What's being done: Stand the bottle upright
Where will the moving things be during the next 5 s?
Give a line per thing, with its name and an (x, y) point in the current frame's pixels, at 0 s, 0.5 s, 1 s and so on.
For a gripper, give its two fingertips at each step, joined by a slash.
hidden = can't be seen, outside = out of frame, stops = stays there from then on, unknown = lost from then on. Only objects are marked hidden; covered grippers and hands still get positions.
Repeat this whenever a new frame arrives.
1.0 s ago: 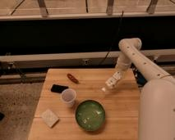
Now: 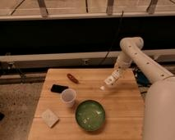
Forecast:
clear plastic bottle with white cap: (111, 79) (111, 79) (111, 79) (111, 79) (111, 79) (111, 79) (111, 79) (111, 79) (111, 79) (112, 82) (113, 85)
robot's right gripper: (118, 72)/(117, 72) (117, 72)/(116, 71) (117, 72)/(116, 71) (117, 72)/(116, 71) (117, 72)/(116, 71) (117, 71)/(116, 71) (117, 71)/(116, 70) (116, 71)/(116, 70) (116, 71)/(115, 70) (116, 74)/(115, 73) (117, 77)/(116, 76)

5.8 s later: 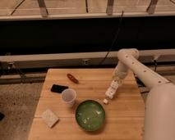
clear plastic bottle with white cap: (112, 91) (112, 89) (113, 89) (113, 88) (113, 89) (113, 89) (113, 89) (113, 89) (112, 89) (111, 88) (111, 86)
robot's right gripper: (118, 84)/(112, 80) (123, 86)/(110, 77) (125, 84)/(111, 76) (125, 85)/(111, 76) (123, 88)/(107, 79) (119, 91)/(103, 83) (118, 92)/(103, 84) (116, 92)/(103, 84) (112, 89)/(107, 86) (111, 86)/(110, 85) (114, 79)/(113, 78)

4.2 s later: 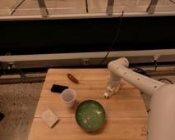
clear plastic bottle with white cap: (112, 89) (111, 87) (111, 85) (111, 83) (111, 81) (111, 80) (110, 78) (110, 76) (110, 74) (108, 76) (106, 78)
robot's right gripper: (111, 88)/(109, 87) (112, 82)/(111, 82) (116, 76)/(115, 76) (122, 72)/(121, 71) (126, 68)/(125, 67) (119, 70)/(118, 69) (114, 71)/(113, 70) (112, 73)/(111, 72) (110, 74)/(109, 73) (108, 75)/(107, 74) (106, 77)/(106, 76)

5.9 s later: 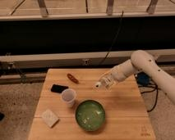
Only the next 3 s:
clear plastic bottle with white cap: (104, 83) (103, 84) (103, 85) (102, 87) (102, 89) (105, 89) (107, 89)
robot's right gripper: (104, 81)/(103, 80) (104, 81)/(103, 80) (102, 83)/(101, 82) (101, 85)/(100, 84) (101, 87)/(101, 86) (104, 88)/(104, 87) (107, 88)/(106, 87)

